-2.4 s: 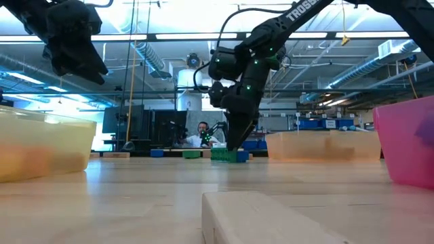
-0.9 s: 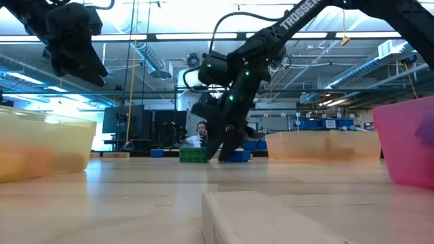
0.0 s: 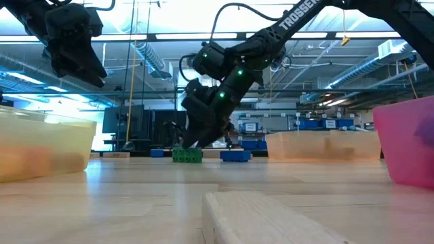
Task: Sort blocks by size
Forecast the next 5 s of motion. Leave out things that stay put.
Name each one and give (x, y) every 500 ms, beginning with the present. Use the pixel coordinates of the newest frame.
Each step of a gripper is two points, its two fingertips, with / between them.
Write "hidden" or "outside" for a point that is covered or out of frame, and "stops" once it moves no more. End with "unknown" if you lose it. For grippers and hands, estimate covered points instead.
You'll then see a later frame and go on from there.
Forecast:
green studded block: (187, 155) (187, 155) (183, 121) hidden hidden hidden hidden hidden hidden hidden (14, 96)
robot's left gripper: (102, 86)/(105, 77) (103, 86)/(106, 78) (105, 85)/(107, 76) (115, 71)/(116, 58) (107, 31)/(96, 4) (106, 8)/outside outside outside outside (125, 14)/(120, 2) (38, 93)/(31, 87)
robot's right gripper: (184, 145)/(196, 148) (181, 159)/(188, 159) (177, 127)/(182, 129) (158, 46)/(164, 53) outside/(125, 1) outside outside outside outside/(121, 11) outside/(139, 30) (136, 14)/(161, 44)

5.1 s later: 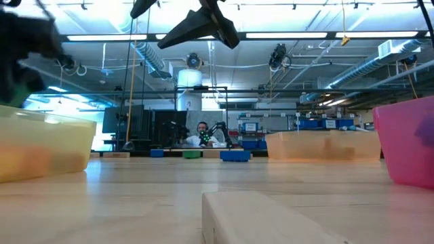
long blue block: (235, 156) (235, 156) (235, 156) (235, 156) (235, 156) (235, 156) (235, 156) (235, 156) (234, 156) (228, 134) (214, 65)
robot's left gripper: (18, 106)/(9, 100) outside (4, 122)/outside (38, 81)/(7, 57) (92, 67)/(75, 50) (114, 73)/(109, 60) (124, 73)/(125, 61) (131, 80)/(134, 69) (132, 83)/(136, 71) (134, 80)/(138, 67) (135, 77)/(140, 60)
robot's right gripper: (136, 14)/(161, 44) (137, 17)/(161, 44) (138, 18)/(161, 44) (137, 17)/(159, 44) (128, 13)/(146, 37) (168, 57)/(185, 72) (193, 78)/(208, 88) (221, 130)/(235, 133) (232, 160)/(244, 159) (231, 154)/(238, 153) (209, 73)/(218, 78)

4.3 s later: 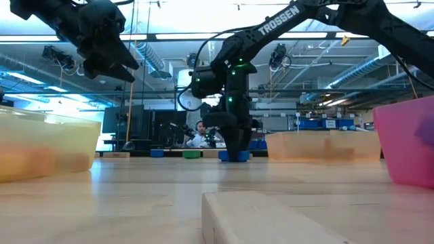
long blue block: (233, 156) (221, 102) (201, 25) (174, 14) (191, 12) (194, 9) (194, 10) (194, 12) (161, 31) (49, 56) (7, 97)
robot's left gripper: (134, 81)/(138, 69) (134, 80)/(137, 65) (156, 35)/(152, 11) (161, 28)/(151, 2) (173, 24)/outside (196, 17)/outside (210, 16)/outside (209, 15)/outside (182, 29)/(179, 15) (74, 70)/(63, 59) (6, 116)/outside
robot's right gripper: (233, 160)/(240, 159) (219, 111)/(228, 114) (199, 21)/(208, 31) (168, 11)/(179, 24) (188, 6)/(192, 23) outside/(190, 17) (187, 1)/(190, 18) (187, 6)/(191, 24) (188, 4)/(196, 46) (192, 20)/(203, 52) (193, 18)/(204, 49)

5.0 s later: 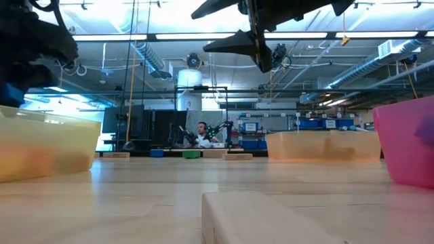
robot's left gripper: (6, 116)/outside (14, 118)/outside (47, 103)/(23, 83) (87, 104)/(87, 95) (112, 104)/(119, 104) (105, 128)/(113, 133) (96, 137)/(107, 141) (101, 139)/(114, 140) (102, 130)/(103, 133) (94, 136)/(94, 136) (80, 144)/(80, 144)
robot's right gripper: (193, 18)/(204, 49) (194, 13)/(205, 46) (224, 47)/(232, 76) (304, 62)/(311, 73) (321, 92)/(332, 101) (311, 94)/(324, 104) (309, 93)/(322, 103) (303, 89)/(316, 100) (299, 87)/(312, 99) (281, 97)/(296, 108) (267, 105)/(282, 118)

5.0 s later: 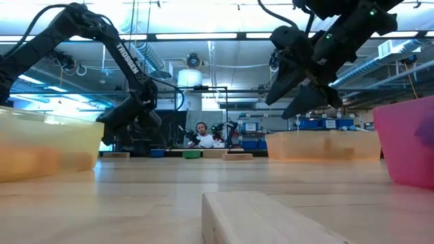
robot's left gripper: (80, 144)/(80, 144) (85, 152)/(85, 152) (85, 149)/(85, 149) (85, 151)/(85, 151) (85, 155)/(85, 155) (113, 139)/(113, 139) (93, 130)/(93, 130) (92, 137)/(92, 137) (99, 141)/(99, 142) (98, 142)/(99, 143) (96, 145)/(97, 145)
robot's right gripper: (267, 105)/(282, 118) (263, 101)/(278, 116) (261, 102)/(276, 116) (261, 102)/(275, 116) (261, 101)/(275, 116) (261, 102)/(275, 116) (257, 97)/(271, 112) (253, 91)/(267, 108) (250, 86)/(263, 104) (251, 83)/(264, 103) (255, 79)/(267, 101)

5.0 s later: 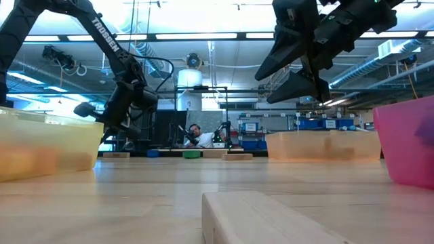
robot's left gripper: (96, 145)/(97, 145) (98, 144)/(99, 144) (84, 144)/(85, 144) (87, 145)/(88, 145) (85, 151)/(86, 151) (87, 152)/(87, 152) (94, 152)/(95, 152) (149, 142)/(149, 142) (173, 115)/(173, 115) (123, 122)/(123, 122) (96, 134)/(96, 134)

